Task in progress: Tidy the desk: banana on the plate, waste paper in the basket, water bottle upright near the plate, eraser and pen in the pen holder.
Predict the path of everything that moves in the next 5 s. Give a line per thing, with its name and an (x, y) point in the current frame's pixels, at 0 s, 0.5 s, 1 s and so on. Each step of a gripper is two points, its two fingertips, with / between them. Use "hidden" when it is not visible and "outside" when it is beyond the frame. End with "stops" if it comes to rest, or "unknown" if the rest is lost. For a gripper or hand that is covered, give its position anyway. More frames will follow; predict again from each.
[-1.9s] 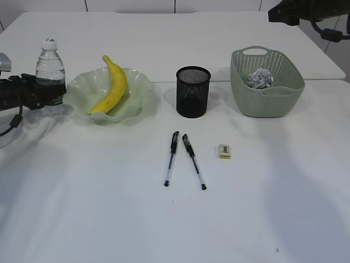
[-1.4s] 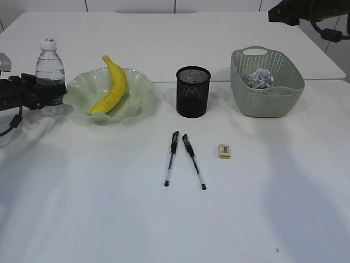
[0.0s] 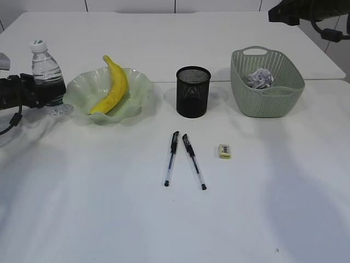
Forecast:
robot's left gripper: (58, 84)/(66, 92) (56, 78)/(64, 86) (53, 69)/(62, 77) (50, 54)/(59, 62) (50, 33)/(59, 41) outside/(48, 7) outside outside outside stops
robot's right gripper: (274, 15)/(289, 13) (274, 15)/(289, 13) (274, 15)/(289, 13) (275, 15)/(289, 12) (276, 14)/(291, 11) (276, 14)/(291, 11) (270, 14)/(285, 13) (262, 22)/(276, 21) (260, 23)/(273, 22) (258, 25)/(271, 24) (255, 20)/(268, 20)

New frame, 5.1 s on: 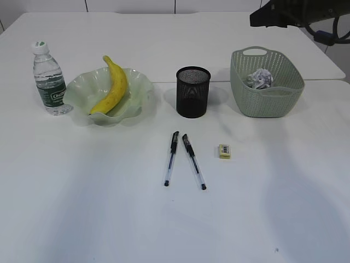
robot's right gripper: (255, 20)/(267, 20) (253, 20)/(265, 21) (253, 20)/(265, 21) (253, 20)/(265, 21) (253, 21)/(264, 22) (251, 19)/(263, 20) (250, 14)/(262, 17) (249, 12)/(261, 15) (246, 28)/(256, 31) (255, 60)/(266, 65) (256, 60)/(269, 66)

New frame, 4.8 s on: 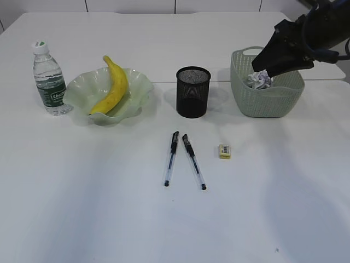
robot's right gripper: (256, 66)/(267, 71) (254, 69)/(267, 78) (240, 84)/(253, 91) (216, 120)/(232, 120) (235, 131)/(254, 131) (222, 137)/(241, 140) (218, 127)/(236, 131) (214, 142)/(231, 146) (220, 146)/(238, 148) (214, 145)/(232, 147) (217, 147)/(235, 147)

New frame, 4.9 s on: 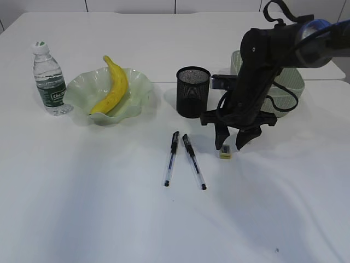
small yellow eraser: (225, 151) (225, 151) (225, 151) (225, 151) (225, 151) (225, 151) (226, 152) (226, 148) (221, 131) (216, 114) (209, 92)
robot's right gripper: (217, 145)/(235, 146) (214, 151)/(231, 150) (216, 148)/(234, 146) (214, 149)/(231, 147) (213, 152)/(231, 151) (215, 152)/(232, 150) (218, 151)/(231, 150) (220, 151)/(230, 150) (221, 151)/(229, 150) (218, 135)/(226, 135) (200, 84)/(208, 85)

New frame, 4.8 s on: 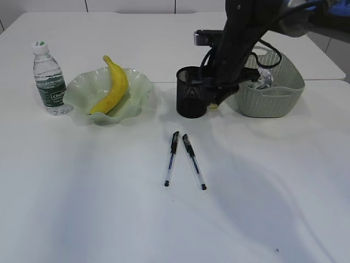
small yellow eraser: (213, 104) (202, 76) (194, 49) (192, 63) (192, 70) hidden hidden hidden hidden hidden hidden
robot's right gripper: (207, 103)/(215, 102) (194, 68)/(202, 68) (191, 45)/(198, 46) (189, 59)/(196, 59) (189, 66)/(196, 66) (186, 62)/(198, 62) (188, 69)/(201, 68) (192, 67)/(206, 67) (184, 83)/(198, 85) (170, 97)/(184, 97) (175, 100)/(189, 98)

